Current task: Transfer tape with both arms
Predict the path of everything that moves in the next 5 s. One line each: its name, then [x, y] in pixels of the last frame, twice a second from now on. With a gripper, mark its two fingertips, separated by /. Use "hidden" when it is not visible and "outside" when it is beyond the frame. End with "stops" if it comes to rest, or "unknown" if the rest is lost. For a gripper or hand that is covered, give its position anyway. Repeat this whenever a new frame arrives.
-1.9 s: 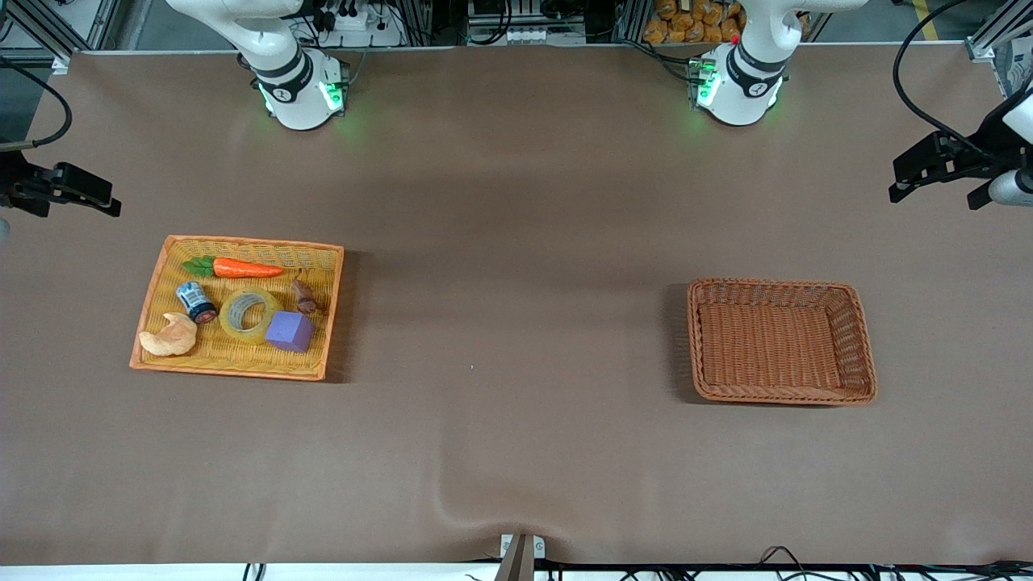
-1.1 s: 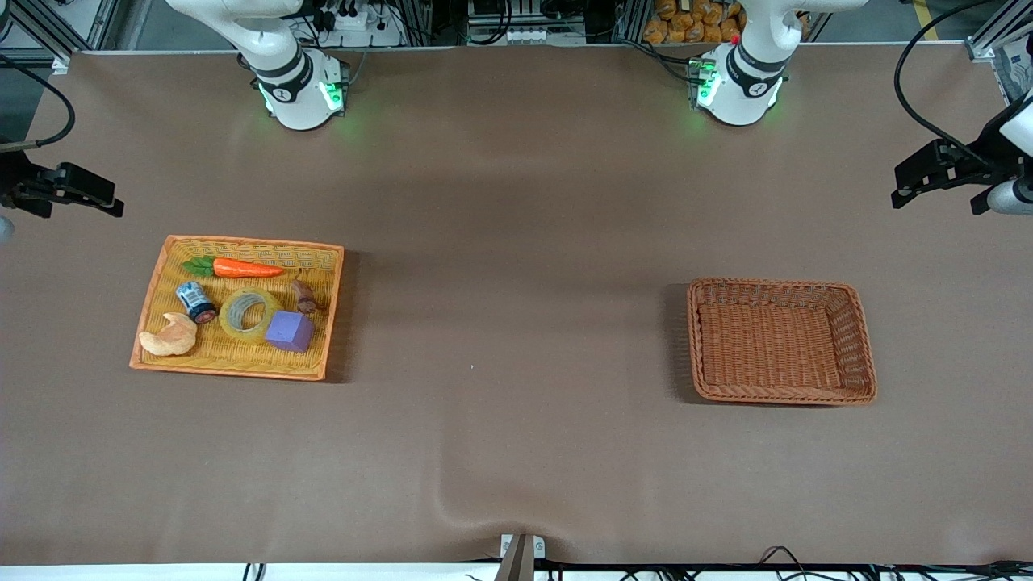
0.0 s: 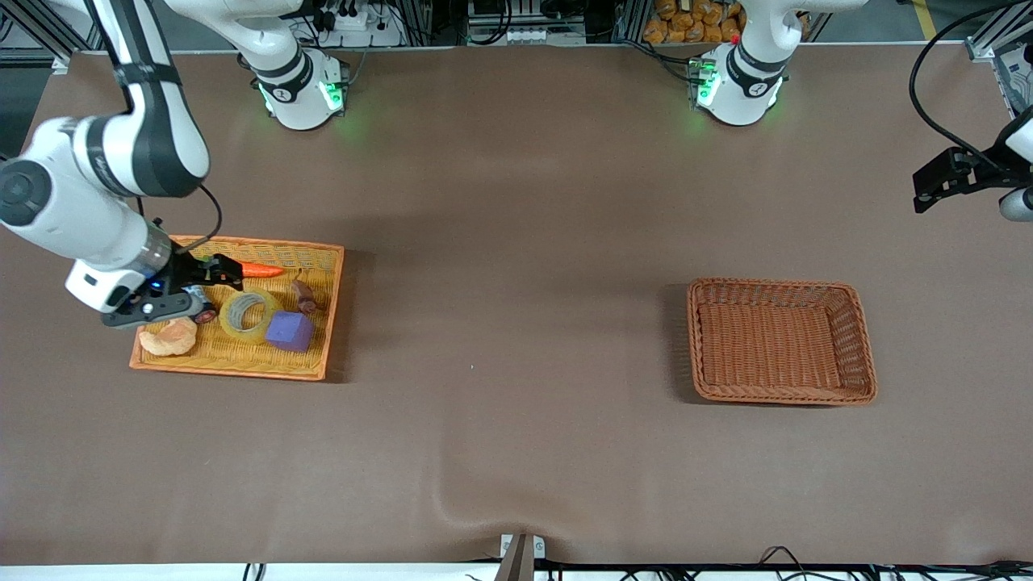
yellow tape roll: [249, 315] [249, 315] [249, 315] [249, 315] [247, 317] [244, 319] [216, 313] [286, 292] [391, 277] [522, 264] [568, 281]
robot's left gripper: [919, 208]/[998, 209] [960, 212]/outside [925, 231]/[997, 228] [882, 252]/[946, 252] [862, 262]/[922, 260] [833, 268]/[892, 267] [761, 287]/[818, 290] [718, 284]/[775, 283] stops
robot's right gripper: [188, 298]/[238, 286] [220, 312]/[261, 290] [232, 317]/[267, 289] [243, 322]/[271, 290] [243, 314]/[265, 290] [252, 306]/[259, 297] [220, 292]/[229, 283] [293, 268]/[305, 259] [408, 257]/[420, 251] [554, 253]/[566, 250] [588, 274]/[599, 272]

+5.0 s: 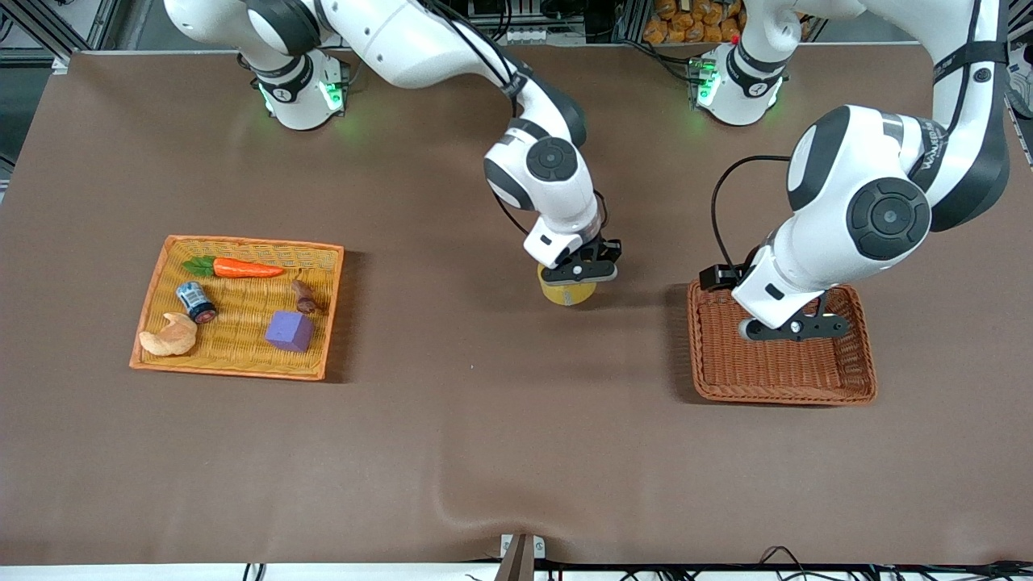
yellow tape roll: [568, 281] hidden hidden hidden hidden hidden [576, 271] [576, 272] [576, 273] [615, 271] [752, 296]
robot's left gripper: [711, 286]/[767, 283] [713, 288]/[769, 285] [711, 293]/[767, 290] [701, 302]/[755, 298] [654, 293]/[704, 291] [609, 268]/[654, 265] [586, 256]/[628, 253] [586, 261]/[624, 258] [595, 265]/[605, 264] [626, 264]/[636, 261] [777, 284]/[785, 277]
robot's right gripper: [586, 273]/[598, 272] [592, 270]/[602, 270] [588, 270]/[610, 269] [543, 290]/[591, 290] [445, 308]/[497, 304] [325, 293]/[384, 288] [166, 270]/[228, 262] [71, 237]/[137, 229] [20, 224]/[86, 215] [28, 202]/[94, 195] [35, 201]/[102, 194]

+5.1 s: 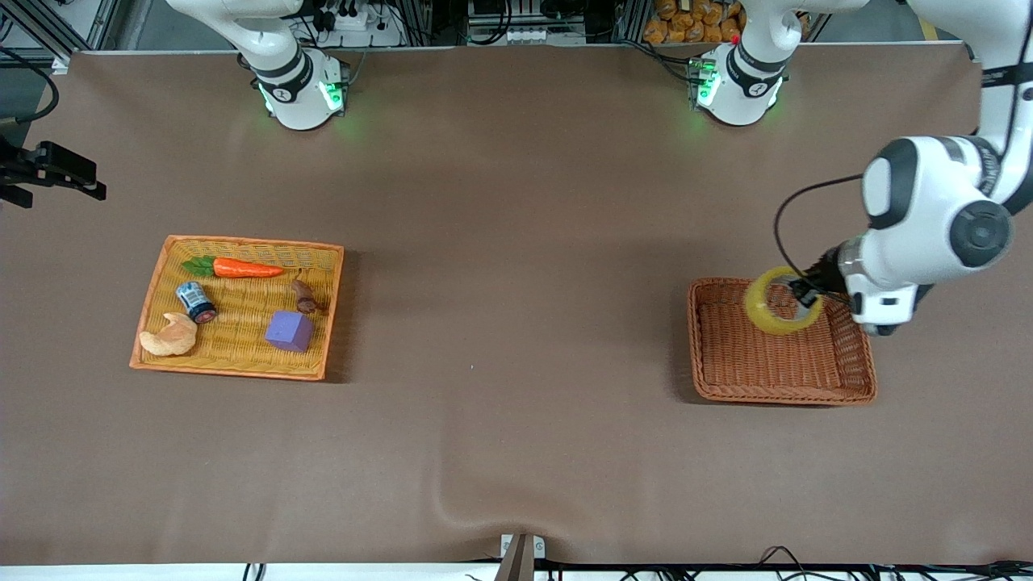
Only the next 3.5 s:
yellow tape roll: [783, 302] [803, 322] [791, 337] stops
robot's left gripper: [795, 286]/[802, 278] [814, 307]/[820, 299] [802, 332]/[813, 315] [810, 343]/[842, 312] [806, 285]/[854, 267] [839, 213]/[902, 212] [884, 191]/[960, 195] [870, 179]/[941, 187]
robot's right gripper: [35, 201]/[102, 194] [30, 202]/[98, 195] [27, 203]/[96, 197] [27, 203]/[96, 197] [16, 203]/[87, 197] stops

